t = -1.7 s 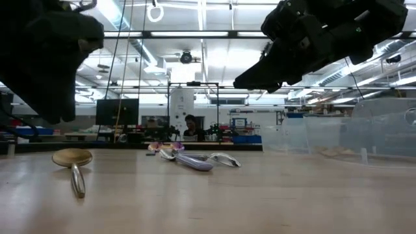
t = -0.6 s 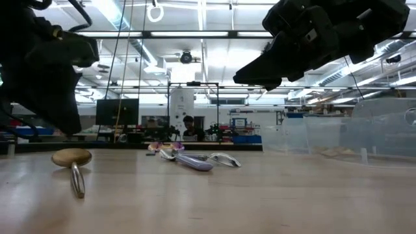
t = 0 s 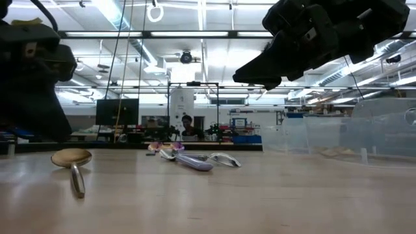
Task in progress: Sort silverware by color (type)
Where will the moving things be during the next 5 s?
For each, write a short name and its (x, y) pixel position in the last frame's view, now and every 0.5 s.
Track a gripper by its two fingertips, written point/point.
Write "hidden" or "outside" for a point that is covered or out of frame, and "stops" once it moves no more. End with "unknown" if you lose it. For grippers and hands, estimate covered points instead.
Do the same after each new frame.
gold spoon: (75, 169) (75, 169) (75, 169) (76, 169) (97, 162) (171, 128) (205, 102) (223, 75) (228, 65) (229, 70) (258, 76)
robot's left gripper: (65, 140)/(68, 134) (68, 142)/(77, 127) (69, 159)/(79, 146) (74, 165)/(77, 161) (98, 142)/(98, 141) (158, 94)/(158, 93) (191, 63)/(191, 63) (204, 40)/(205, 40) (210, 35)/(211, 35) (209, 36)/(211, 35) (197, 68)/(207, 61)
robot's right gripper: (238, 74)/(234, 79) (238, 71)/(234, 76) (238, 70)/(234, 75) (238, 69)/(234, 74) (238, 69)/(234, 74) (235, 77)/(231, 83) (236, 79)/(232, 89) (228, 71)/(227, 83) (224, 76)/(224, 81) (224, 80)/(224, 81) (255, 86)/(255, 87)

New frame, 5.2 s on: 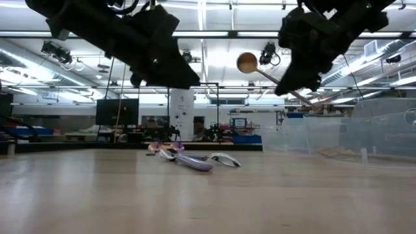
gold spoon: (272, 79) (315, 96) (342, 114) (342, 131) (343, 149) (343, 152) stops
robot's left gripper: (190, 87)/(199, 81) (186, 101)/(193, 91) (183, 105)/(189, 96) (177, 111)/(183, 102) (173, 114)/(181, 104) (161, 125)/(169, 112) (156, 127)/(165, 111) (168, 120)/(178, 110) (174, 121)/(186, 112) (153, 137)/(164, 134) (147, 140)/(156, 140)
robot's right gripper: (276, 93)/(276, 94) (329, 107)/(330, 108) (366, 118)/(367, 119) (367, 120)/(369, 122) (338, 108)/(340, 111) (291, 80)/(291, 83) (286, 81)/(286, 85) (266, 56)/(266, 60) (270, 64)/(270, 68) (259, 78)/(259, 82) (258, 83)/(257, 87)

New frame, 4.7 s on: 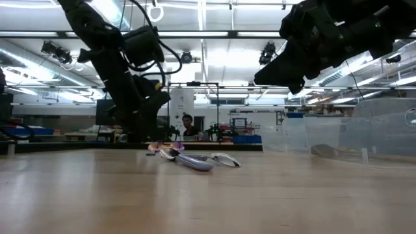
iridescent rainbow spoon: (154, 150) (154, 150) (154, 150) (154, 150) (154, 150) (152, 150) (148, 150) (146, 149) (143, 146) (140, 144) (150, 138)
robot's left gripper: (147, 141)/(157, 140) (142, 144)/(150, 144) (147, 142)/(155, 141) (146, 133)/(160, 132) (155, 135)/(169, 135) (144, 147)/(158, 148) (139, 154)/(149, 155) (140, 157)/(141, 157) (145, 147)/(146, 147) (148, 144)/(149, 144) (161, 137)/(162, 137)
robot's right gripper: (256, 79)/(255, 83) (259, 84)/(258, 88) (257, 80)/(256, 84) (257, 79)/(256, 83) (256, 74)/(255, 78) (258, 71)/(257, 76) (258, 70)/(257, 75) (258, 71)/(257, 76) (259, 72)/(257, 77) (259, 72)/(257, 77) (260, 79)/(259, 83)

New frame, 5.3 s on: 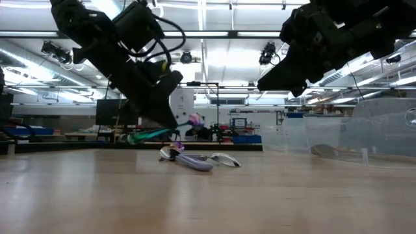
iridescent rainbow spoon: (166, 129) (187, 109) (201, 83) (216, 66) (227, 62) (246, 51) (246, 40) (252, 27) (253, 34) (260, 50) (275, 60)
robot's left gripper: (176, 126)/(176, 126) (195, 104)/(196, 104) (211, 71)/(211, 70) (221, 59)/(221, 59) (231, 53)/(231, 53) (250, 41)/(250, 41) (248, 32)/(249, 32) (255, 17)/(255, 17) (255, 24)/(256, 22) (240, 59)/(247, 52) (227, 86)/(235, 81)
robot's right gripper: (259, 85)/(258, 89) (258, 85)/(257, 89) (249, 70)/(249, 76) (247, 67)/(247, 75) (249, 68)/(247, 76) (253, 75)/(251, 84) (243, 48)/(242, 57) (241, 40)/(240, 45) (241, 45)/(241, 46) (251, 68)/(251, 68) (271, 78)/(271, 78)

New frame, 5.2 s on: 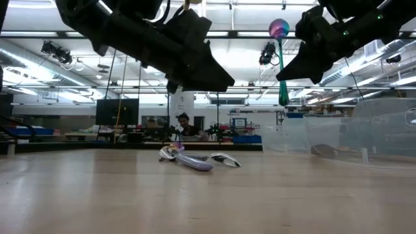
iridescent rainbow spoon: (281, 62) (288, 72) (306, 85) (328, 100) (339, 132) (338, 149) stops
robot's left gripper: (226, 89)/(233, 84) (223, 95)/(230, 91) (222, 98)/(229, 93) (222, 98)/(229, 93) (221, 99)/(228, 94) (184, 121)/(192, 118) (163, 132)/(171, 133) (163, 132)/(169, 135) (161, 133)/(166, 136) (159, 140)/(165, 141) (162, 140)/(168, 140)
robot's right gripper: (277, 79)/(277, 79) (285, 84)/(285, 84) (309, 98)/(310, 98) (342, 110)/(342, 110) (355, 125)/(357, 123) (342, 114)/(346, 110) (302, 87)/(305, 87) (290, 84)/(293, 86) (283, 87)/(284, 90) (279, 77)/(279, 82) (276, 80)/(273, 85)

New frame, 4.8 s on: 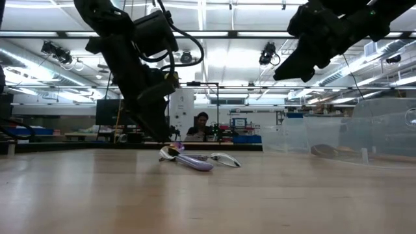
copper spoon: (166, 153) (166, 153) (166, 153) (166, 153) (166, 153) (165, 153) (149, 153) (144, 137) (167, 114) (190, 90) (208, 72)
robot's left gripper: (160, 141)/(166, 141) (161, 139)/(167, 140) (161, 139)/(171, 137) (167, 135)/(176, 135) (168, 136)/(181, 136) (158, 154)/(171, 156) (154, 159)/(155, 160) (162, 135)/(163, 135) (188, 106)/(189, 106) (200, 79)/(200, 79) (231, 61)/(231, 61)
robot's right gripper: (276, 73)/(274, 79) (270, 91)/(267, 96) (260, 112)/(258, 115) (260, 112)/(257, 116) (261, 112)/(259, 115) (261, 111)/(258, 114) (261, 110)/(258, 113) (261, 110)/(258, 113) (256, 108)/(255, 111) (269, 80)/(268, 83) (280, 68)/(279, 72)

